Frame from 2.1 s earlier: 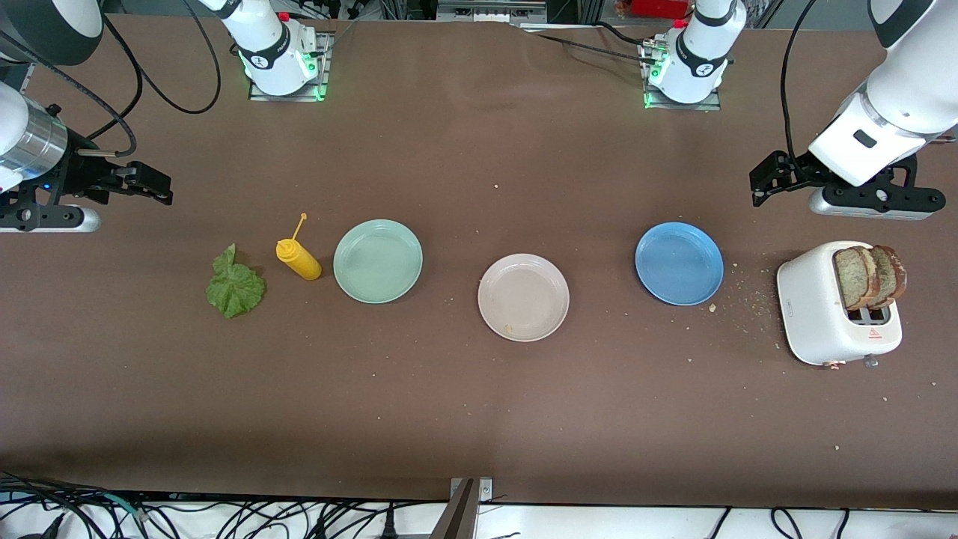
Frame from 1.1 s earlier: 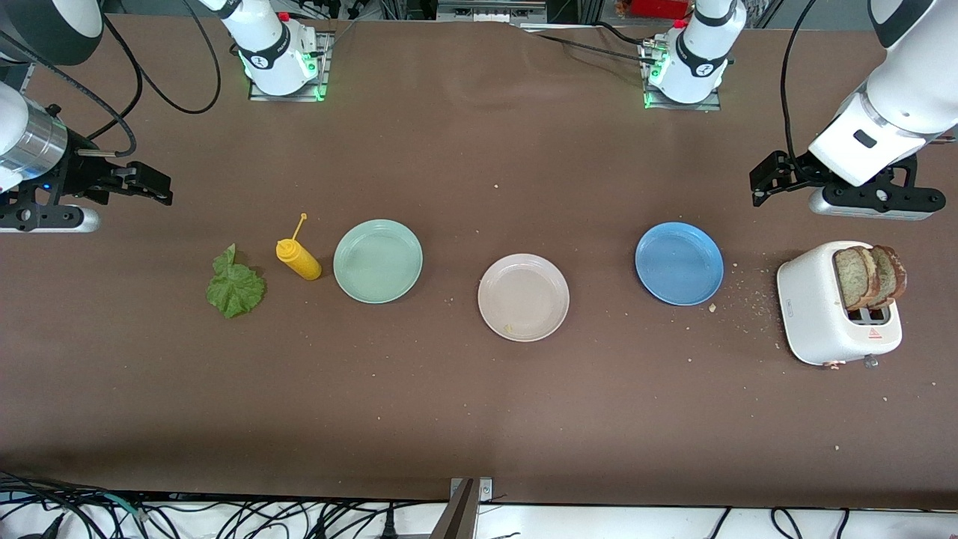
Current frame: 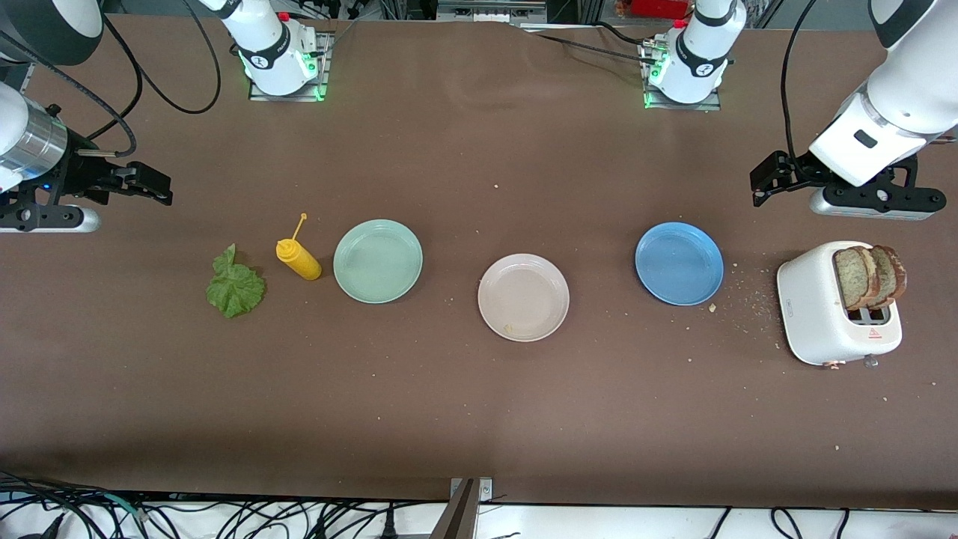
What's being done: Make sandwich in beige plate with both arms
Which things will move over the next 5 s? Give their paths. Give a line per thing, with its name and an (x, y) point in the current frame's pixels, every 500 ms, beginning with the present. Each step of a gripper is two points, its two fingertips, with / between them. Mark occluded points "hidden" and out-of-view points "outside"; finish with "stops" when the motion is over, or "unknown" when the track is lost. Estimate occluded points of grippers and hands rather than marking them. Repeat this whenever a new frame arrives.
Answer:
robot's left gripper: (757, 200)/(818, 205) (757, 200)/(818, 205) (757, 200)/(818, 205) (757, 200)/(818, 205) (757, 200)/(818, 205) (757, 200)/(818, 205) (757, 200)/(818, 205) (758, 200)/(819, 205) (758, 200)/(819, 205) (761, 201)/(822, 205) (785, 224)/(842, 223)

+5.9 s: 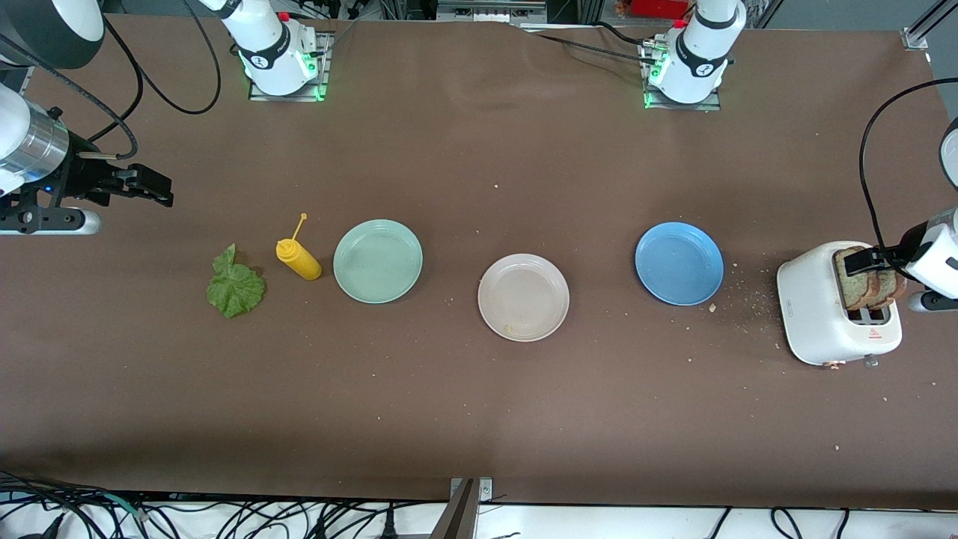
slice of bread: (853, 279) (853, 279) (854, 278) (857, 275) (850, 267) (790, 256) (730, 245) (669, 244) (607, 262) (545, 279) (530, 286)
robot's left gripper: (850, 270)/(905, 266) (834, 284)/(885, 281) (841, 289)/(861, 288) (854, 284)/(861, 284) (884, 265)/(890, 264) (867, 247)/(874, 247) (760, 246)/(766, 247) (666, 247)/(670, 247) (589, 276)/(592, 276) (541, 292)/(544, 292) (533, 296)/(536, 296)

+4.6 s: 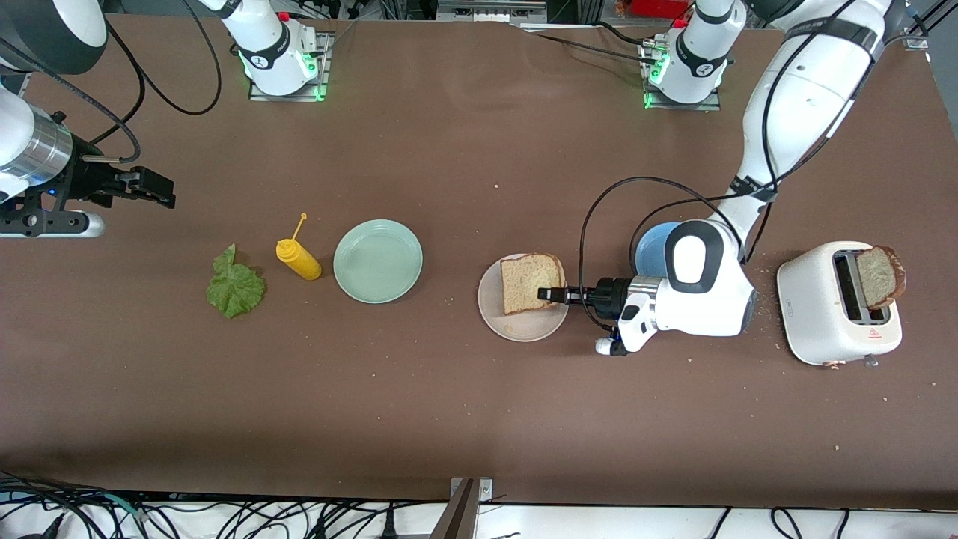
robot's left gripper: (539, 292)/(541, 292) (529, 296)/(531, 296) (523, 295)/(535, 299) (526, 295)/(549, 305) (546, 300)/(574, 317) (574, 297)/(608, 316) (648, 279)/(693, 297) (722, 247)/(779, 258) (742, 236)/(801, 248) (758, 199)/(820, 208) (756, 181)/(816, 189)
robot's right gripper: (112, 202)/(170, 203) (112, 202)/(170, 203) (112, 202)/(170, 203) (112, 202)/(170, 203) (130, 211)/(185, 211) (146, 221)/(194, 203) (156, 249)/(180, 208) (209, 272)/(210, 227) (239, 265)/(233, 221) (256, 255)/(249, 214) (277, 260)/(270, 221)

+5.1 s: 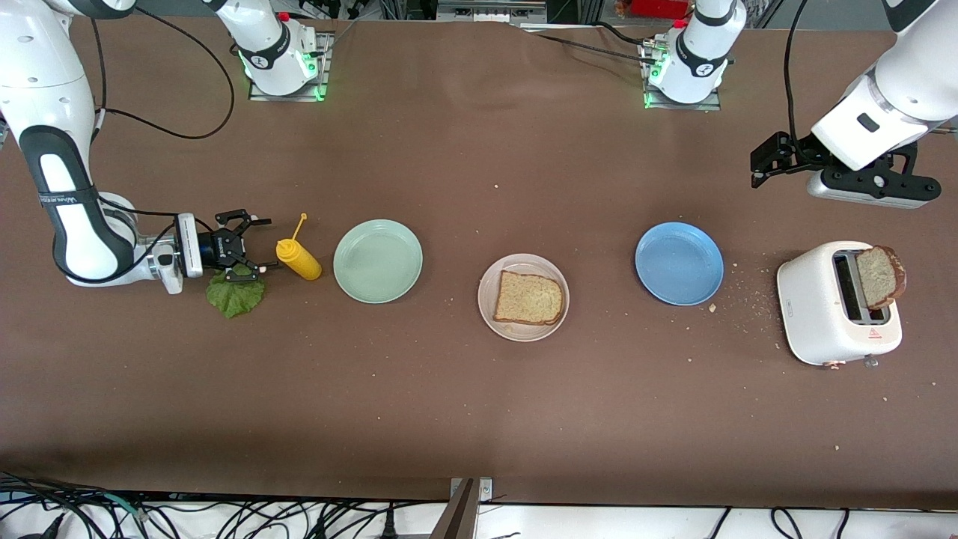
yellow mustard bottle: (299, 259) (299, 259) (299, 259) (300, 259) (292, 267) (297, 267) (315, 258) (351, 237) (379, 222) (417, 218) (443, 218)
robot's right gripper: (278, 261)/(271, 222) (285, 269)/(279, 230) (297, 272)/(290, 232) (304, 267)/(299, 243) (295, 270)/(294, 264) (279, 272)/(279, 270) (300, 260)/(299, 258) (355, 237)/(355, 235) (394, 227)/(394, 225) (423, 226)/(423, 224) (452, 224)/(452, 223)

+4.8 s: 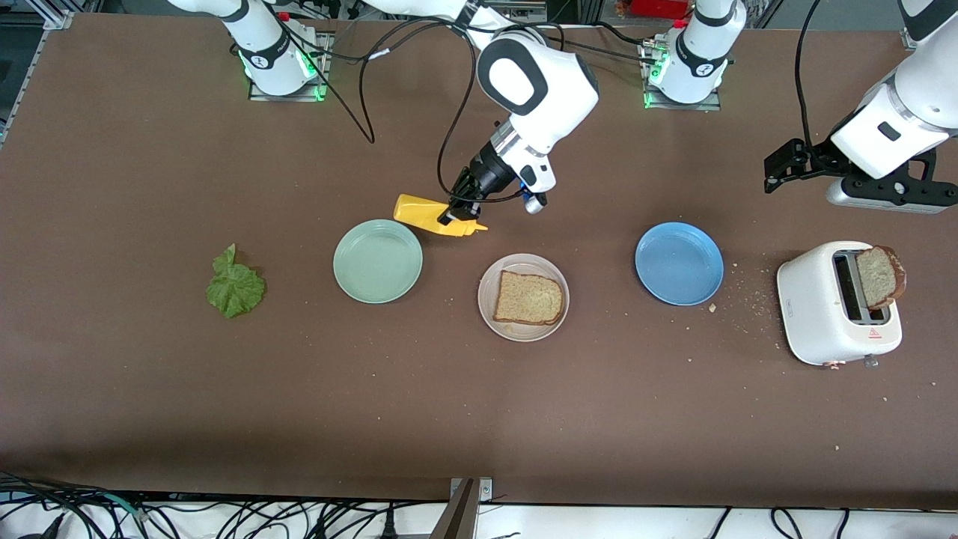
yellow mustard bottle: (436, 216) (451, 220) (452, 242) (452, 261) (466, 247) (463, 251) (458, 252) (458, 239) (436, 236) (368, 233) (320, 242)
robot's left gripper: (768, 187)/(828, 193) (769, 187)/(828, 193) (769, 187)/(828, 193) (769, 187)/(828, 193) (769, 187)/(828, 193) (769, 187)/(828, 193) (769, 187)/(828, 193) (769, 187)/(828, 193) (769, 187)/(829, 194) (779, 192)/(838, 196) (809, 205)/(867, 206)
robot's right gripper: (441, 223)/(441, 222) (457, 227)/(457, 226) (460, 247)/(460, 246) (456, 270)/(456, 269) (478, 246)/(477, 246) (468, 260)/(468, 260) (460, 260)/(461, 259) (470, 245)/(471, 243) (434, 234)/(435, 232) (363, 234)/(363, 232) (322, 243)/(322, 241)

